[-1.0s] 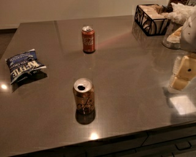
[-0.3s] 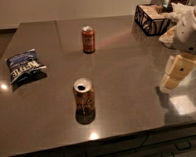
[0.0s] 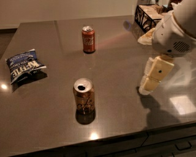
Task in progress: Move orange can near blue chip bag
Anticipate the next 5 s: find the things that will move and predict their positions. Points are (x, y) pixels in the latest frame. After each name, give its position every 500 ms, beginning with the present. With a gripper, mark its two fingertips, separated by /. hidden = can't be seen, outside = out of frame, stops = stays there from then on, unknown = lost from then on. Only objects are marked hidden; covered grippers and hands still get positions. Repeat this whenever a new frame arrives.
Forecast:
orange LaCroix can: (84, 96) (84, 96) (84, 96) (84, 96) (84, 96) (84, 93) (79, 83) (65, 73) (47, 70) (37, 71) (33, 70)
robot gripper with yellow fingers: (144, 92)/(139, 41) (119, 100)/(115, 47) (93, 109)/(91, 56) (82, 117)/(81, 63) (76, 115)/(75, 72) (74, 103)/(74, 77) (69, 88)/(69, 69) (52, 76)/(54, 61) (32, 71)/(36, 57) (21, 73)/(26, 59) (17, 72)/(23, 58)

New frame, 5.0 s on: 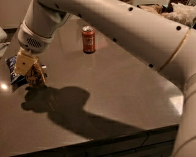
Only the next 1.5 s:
orange LaCroix can: (33, 70) (35, 70) (37, 71) (40, 72)
robot gripper with yellow fingers: (17, 72)/(23, 58) (20, 72)/(25, 59) (23, 73)/(28, 59) (25, 78)/(31, 56)

